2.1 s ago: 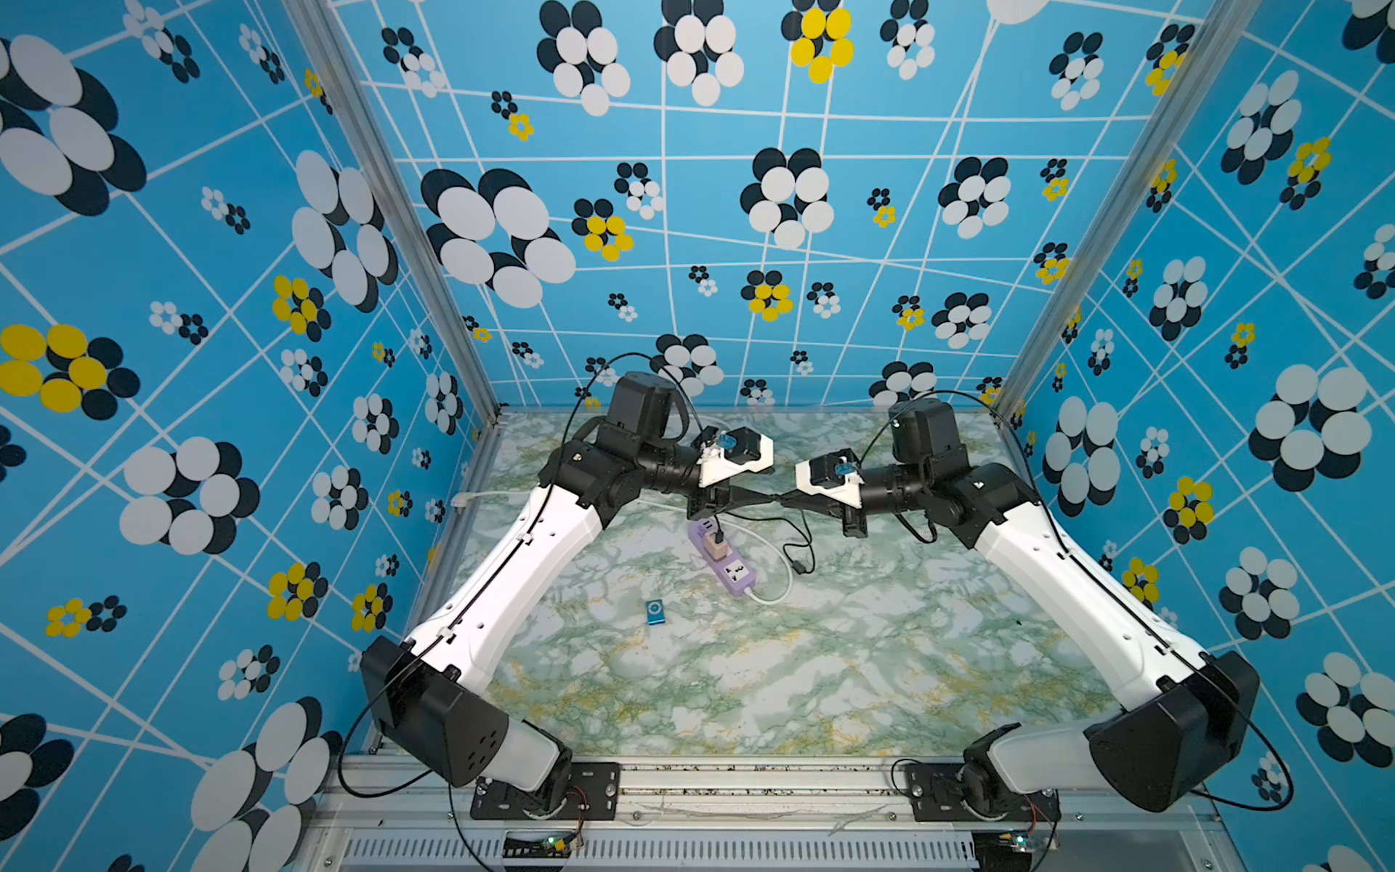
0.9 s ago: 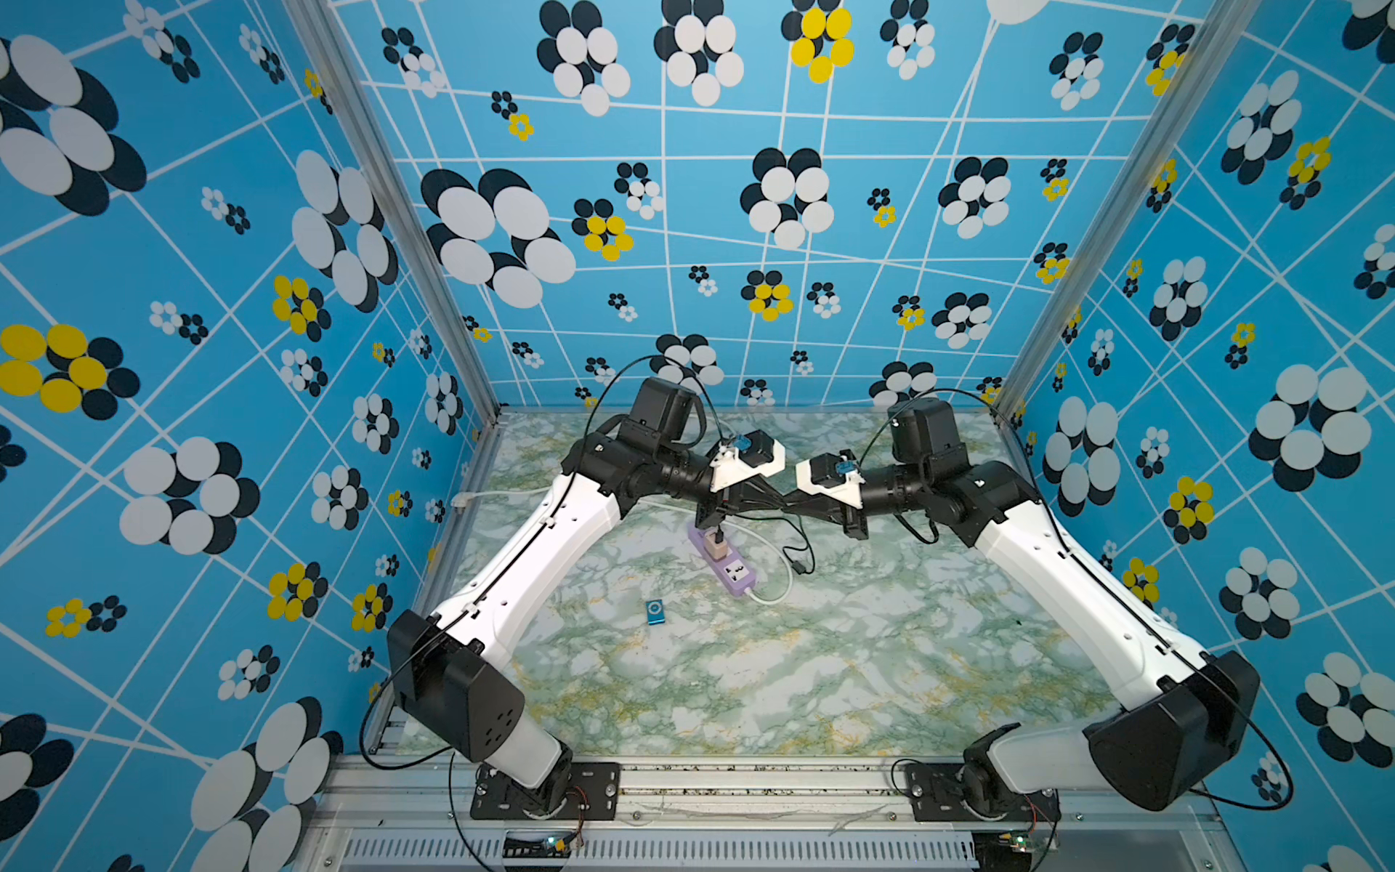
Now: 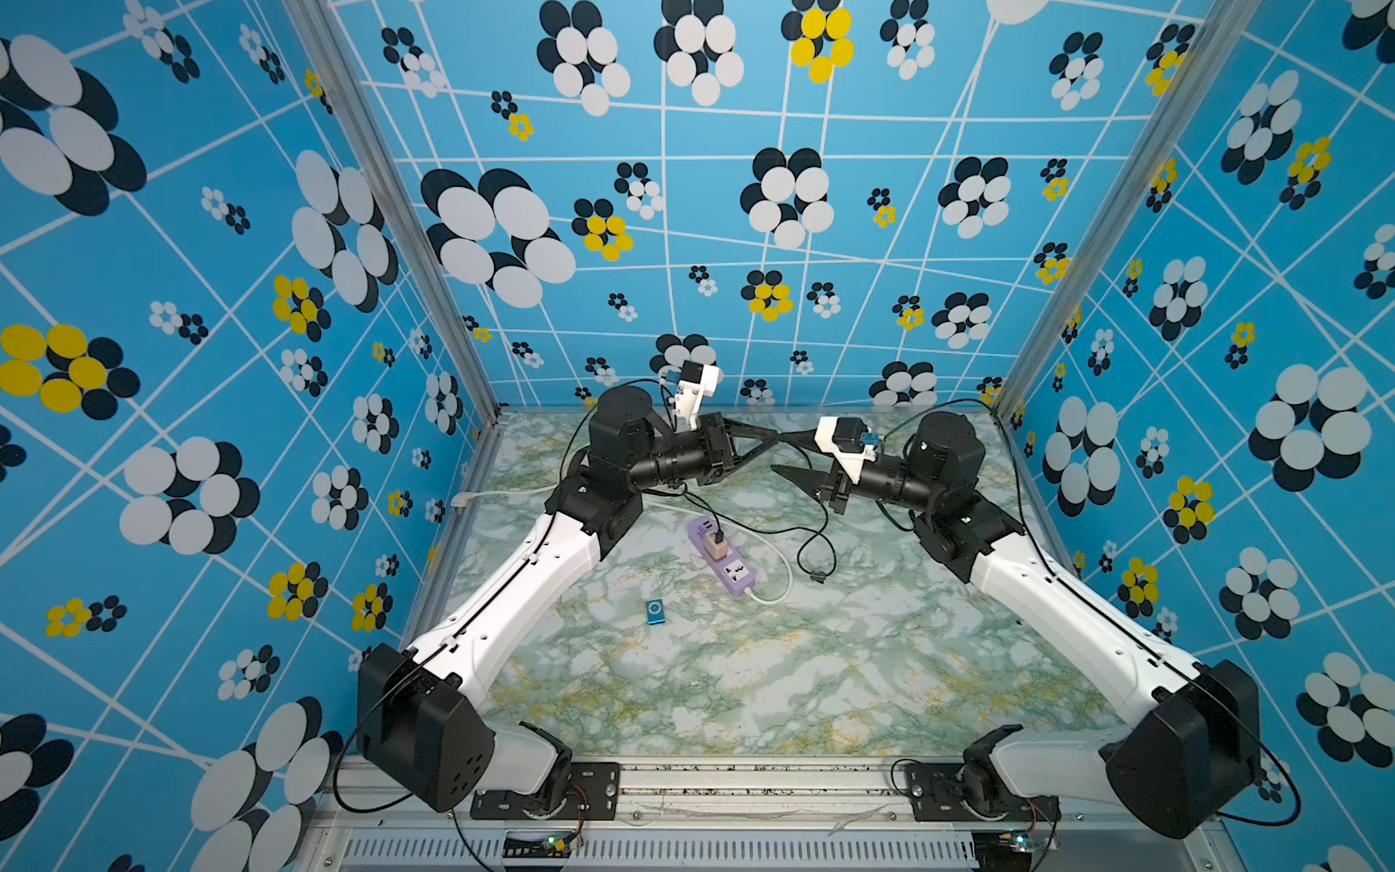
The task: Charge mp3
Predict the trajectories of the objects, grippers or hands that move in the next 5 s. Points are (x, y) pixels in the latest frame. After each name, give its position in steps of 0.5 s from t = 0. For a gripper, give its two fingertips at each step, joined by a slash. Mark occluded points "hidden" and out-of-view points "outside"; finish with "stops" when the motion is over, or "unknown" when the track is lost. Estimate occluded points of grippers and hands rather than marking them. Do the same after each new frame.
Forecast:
robot's left gripper: (774, 438)/(776, 436) (774, 440)/(776, 438) (776, 439)/(777, 437) (773, 443)/(778, 434) (772, 440)/(775, 435) (773, 440)/(774, 437) (775, 433)/(776, 430) (776, 432)/(777, 430) (775, 434)/(776, 432) (774, 436)/(775, 433) (735, 459)/(750, 433)

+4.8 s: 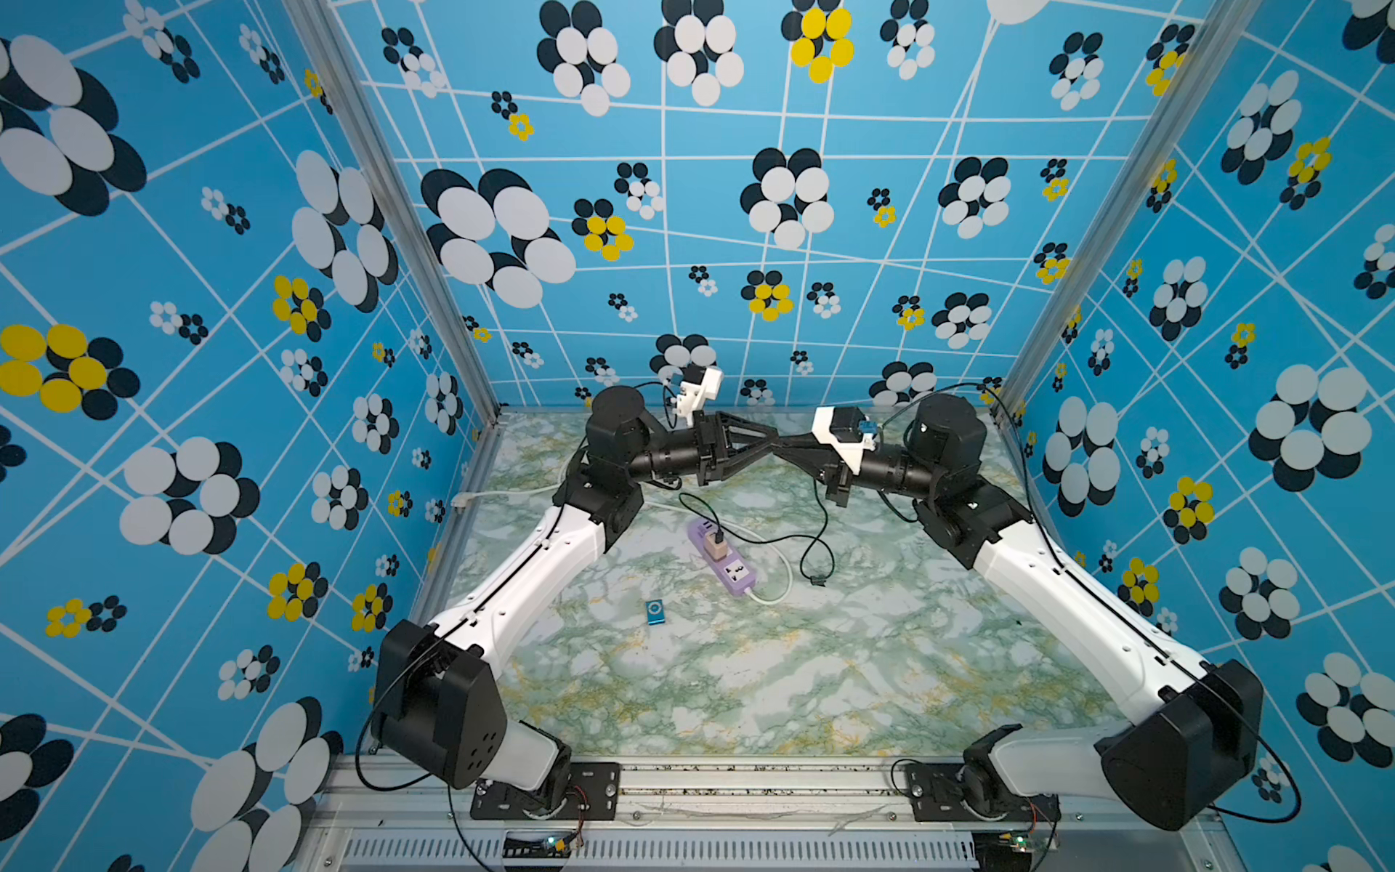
blue mp3 player: (654, 613) (654, 613) hidden (654, 613) (654, 613) (654, 613) (657, 609) (698, 575) (733, 561) (737, 566) (738, 571)
robot's left gripper: (772, 445)/(776, 434) (642, 580)/(688, 559) (626, 651)/(675, 649) (629, 630)/(667, 620) (640, 618)/(665, 612) (640, 618)/(667, 610) (646, 612)/(664, 606) (685, 587)/(699, 581) (734, 540)/(745, 543) (732, 558)/(747, 557) (735, 567)/(750, 563)
robot's right gripper: (774, 449)/(775, 443) (790, 493)/(791, 488) (799, 498)/(801, 493) (803, 508)/(804, 504) (809, 516)/(810, 511) (811, 515)/(812, 510) (812, 516)/(813, 511) (812, 524)/(813, 518) (803, 579)/(803, 573) (791, 579)/(791, 572) (768, 579)/(768, 572)

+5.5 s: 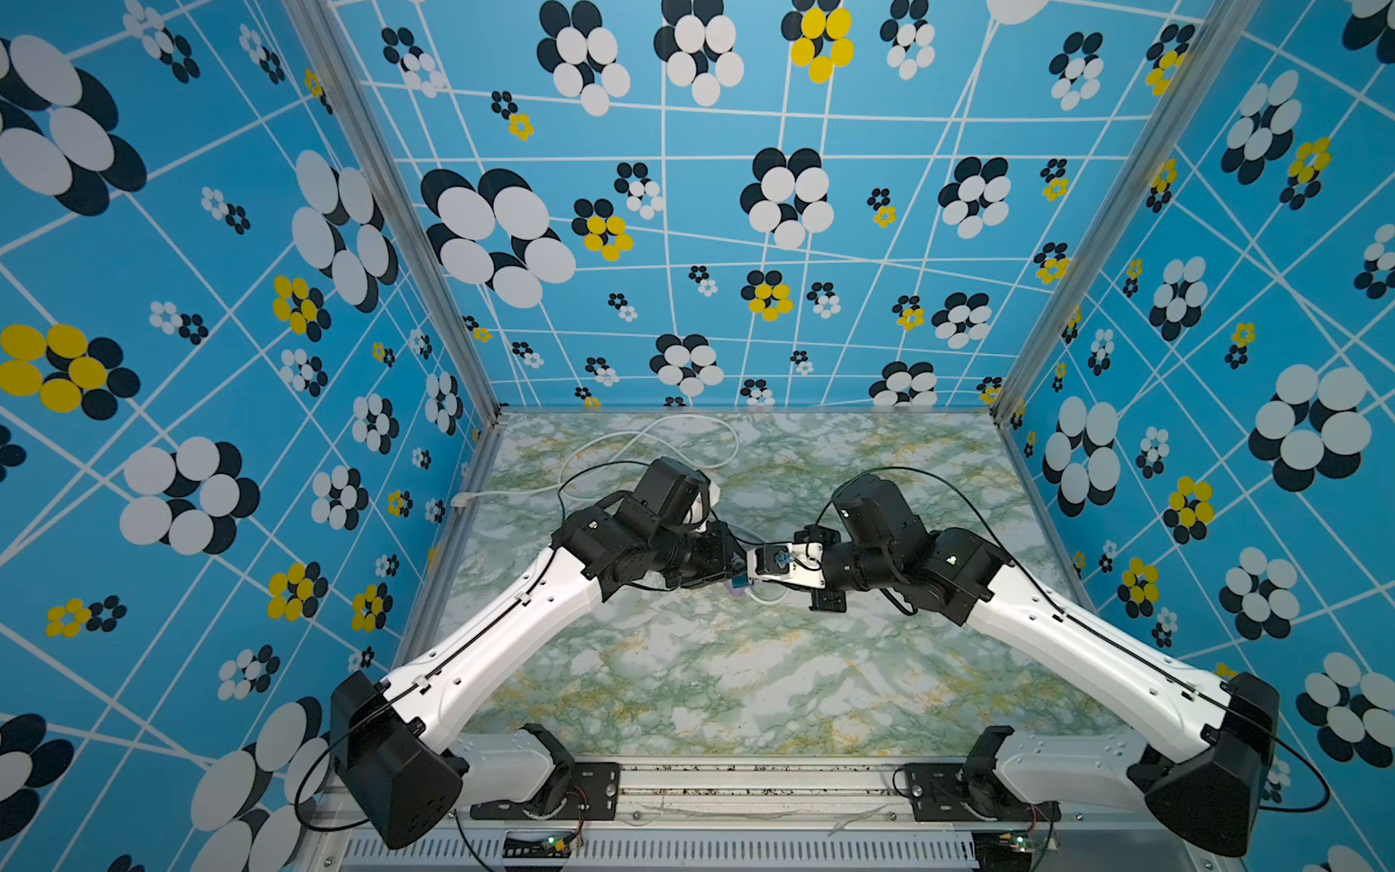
blue mp3 player: (739, 576) (739, 580) (737, 582) (739, 582) (742, 585) (743, 587) (743, 590) (742, 594) (731, 606) (694, 639) (697, 639)
robot's left gripper: (737, 569)/(752, 565) (739, 575)/(754, 570) (739, 580)/(754, 575) (740, 579)/(755, 574) (741, 580)/(756, 575) (741, 582)/(756, 578) (741, 585)/(756, 580) (742, 586)/(757, 581) (739, 588)/(754, 583) (683, 641)/(698, 637) (683, 605)/(734, 596)

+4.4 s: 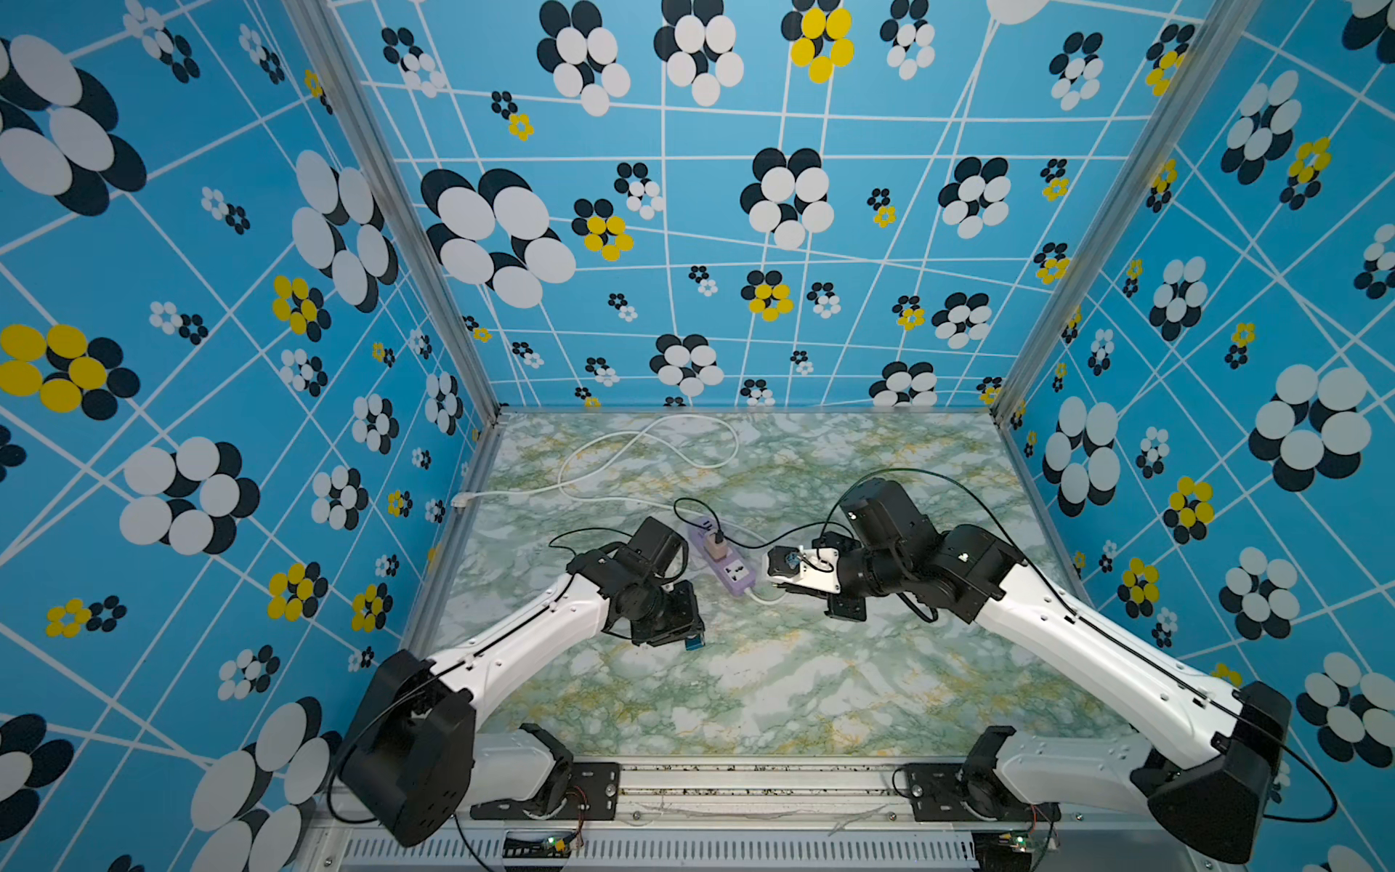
black charging cable: (776, 541) (778, 541) (780, 541) (780, 541) (780, 541) (784, 541) (787, 529) (785, 522) (779, 511) stops
robot's left gripper: (689, 634)/(704, 628) (672, 631)/(722, 625) (746, 548)/(768, 532) (793, 564)/(804, 552) (789, 564)/(794, 558) (792, 560)/(793, 558) (794, 503)/(795, 502) (786, 488)/(787, 486) (789, 479)/(790, 477) (785, 479)/(788, 472) (777, 478)/(779, 473)
robot's right gripper: (788, 590)/(788, 584) (785, 580)/(785, 575) (793, 574)/(793, 568) (792, 572)/(792, 567) (796, 566)/(796, 561) (796, 566)/(798, 545) (835, 461)/(833, 471) (849, 472)/(841, 495) (799, 458)/(795, 475) (797, 455)/(796, 456) (796, 454)/(796, 455)

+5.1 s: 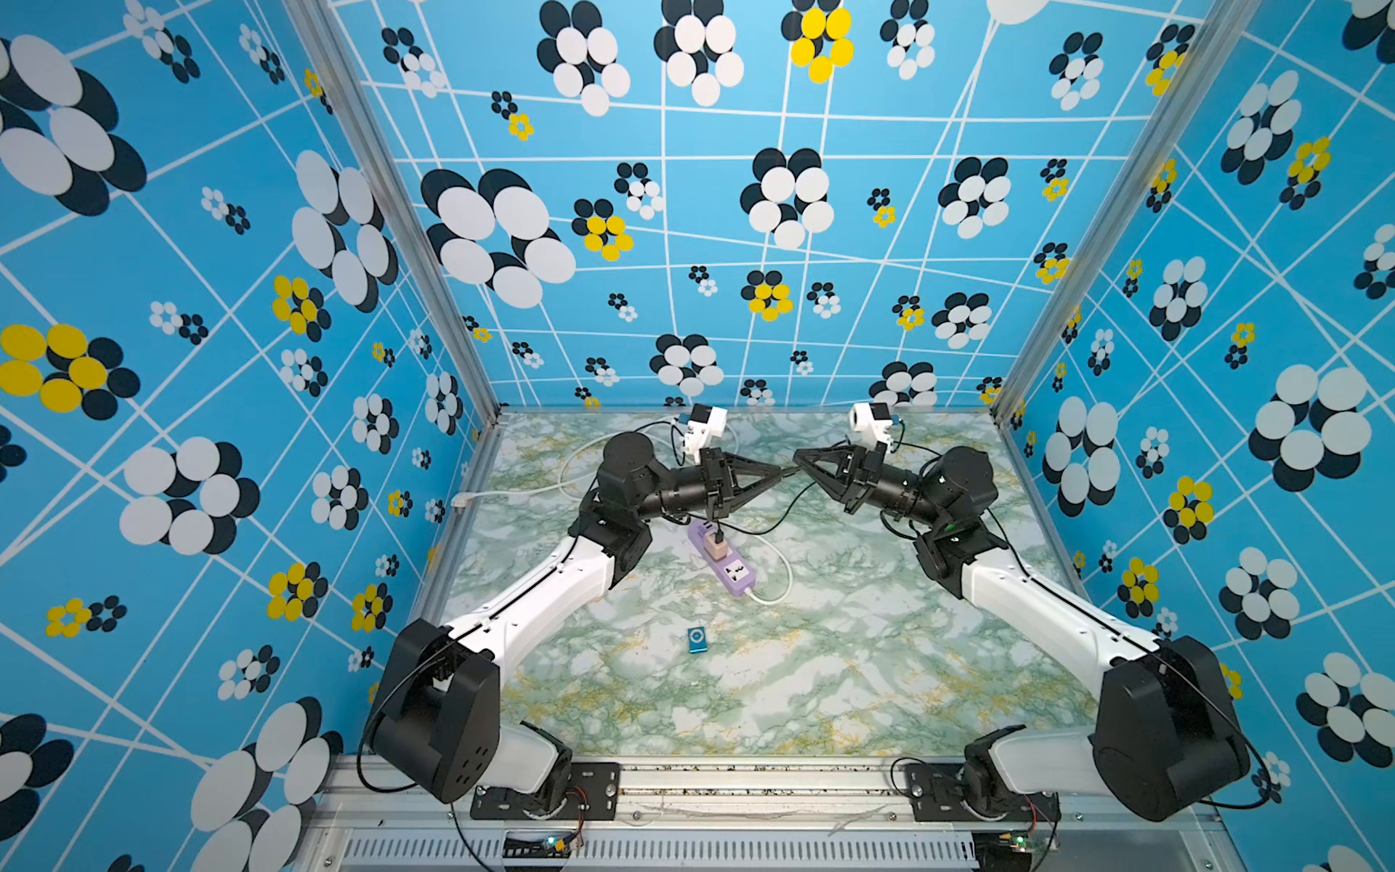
blue mp3 player: (697, 639) (697, 639) (697, 639) (697, 639) hidden hidden (697, 639) (716, 589) (738, 532) (762, 482) (771, 485)
robot's left gripper: (779, 475)/(780, 472) (783, 473)/(784, 472) (781, 473)/(781, 472) (711, 533)/(745, 518) (662, 650)/(713, 660) (688, 611)/(706, 663) (693, 629)/(699, 663) (695, 628)/(700, 654) (699, 609)/(706, 633) (766, 458)/(771, 488) (776, 464)/(782, 493)
robot's right gripper: (796, 454)/(795, 455) (796, 450)/(790, 463) (787, 465)/(786, 469) (795, 485)/(795, 486) (801, 513)/(801, 514) (817, 504)/(818, 505) (821, 500)/(822, 501) (823, 495)/(824, 496) (825, 494)/(825, 495) (827, 460)/(827, 461) (802, 478)/(803, 478)

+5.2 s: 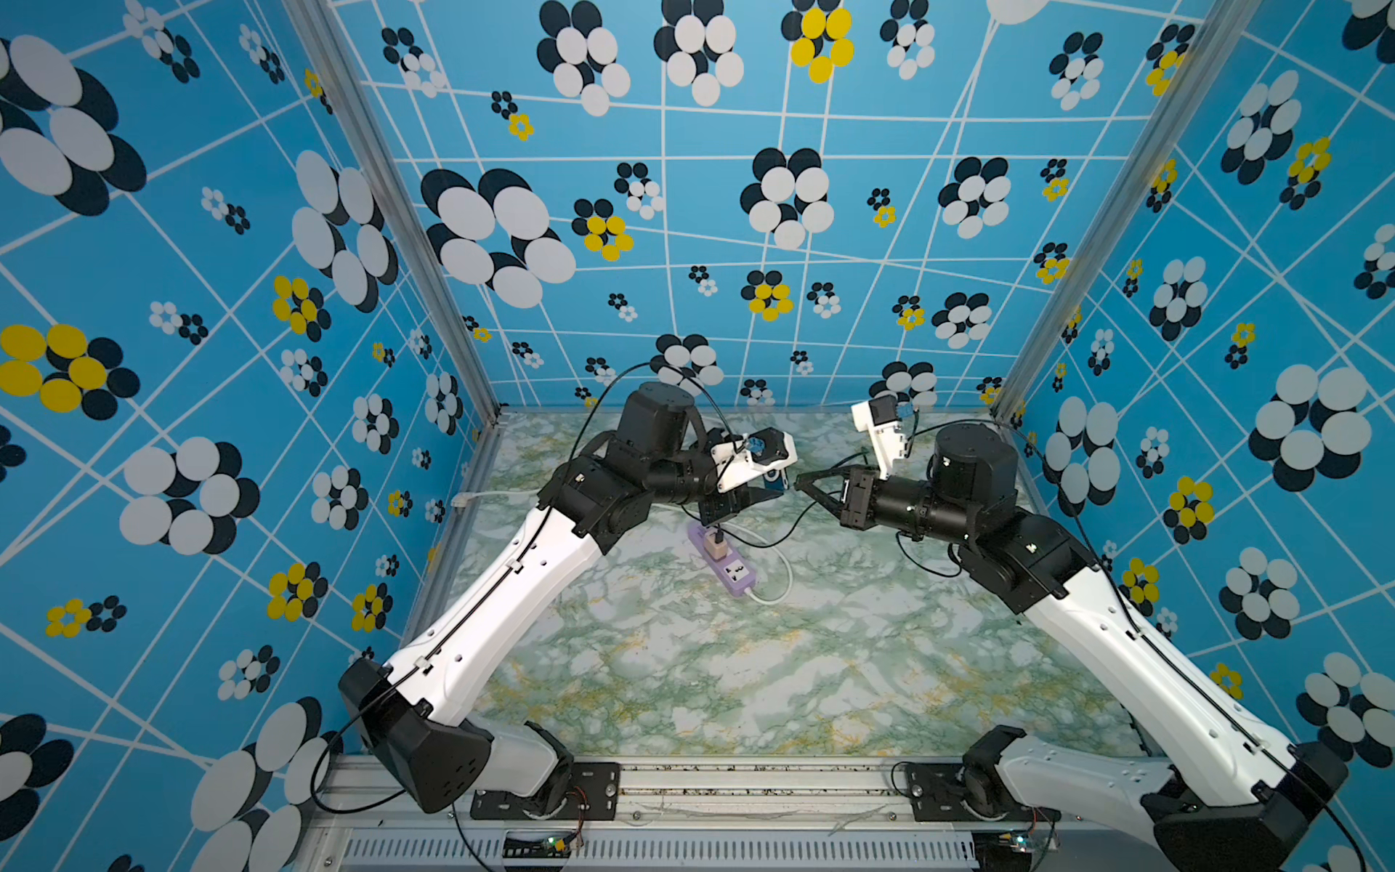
blue mp3 player: (774, 486) (772, 491) (770, 493) (768, 492) (767, 490) (765, 490) (765, 487) (765, 482) hidden hidden (667, 604)
black charging cable: (793, 514) (793, 514) (790, 514) (789, 514) (789, 514) (788, 514) (787, 514) (785, 516) (770, 522) (754, 531) (754, 536)
robot's left gripper: (774, 464)/(780, 493) (772, 465)/(779, 494) (770, 471)/(777, 499) (767, 471)/(775, 499) (766, 470)/(774, 498) (763, 468)/(772, 496) (763, 464)/(773, 491) (759, 463)/(770, 489) (698, 513)/(712, 534) (651, 575)/(675, 611) (575, 532)/(629, 538)
robot's right gripper: (798, 480)/(799, 480) (795, 480)/(797, 480) (788, 474)/(790, 474) (785, 477)/(786, 477) (785, 477)/(786, 477) (782, 476)/(784, 477) (782, 474)/(784, 474) (771, 472)/(773, 472) (796, 486)/(828, 491) (862, 493)/(897, 507) (935, 546)/(991, 566)

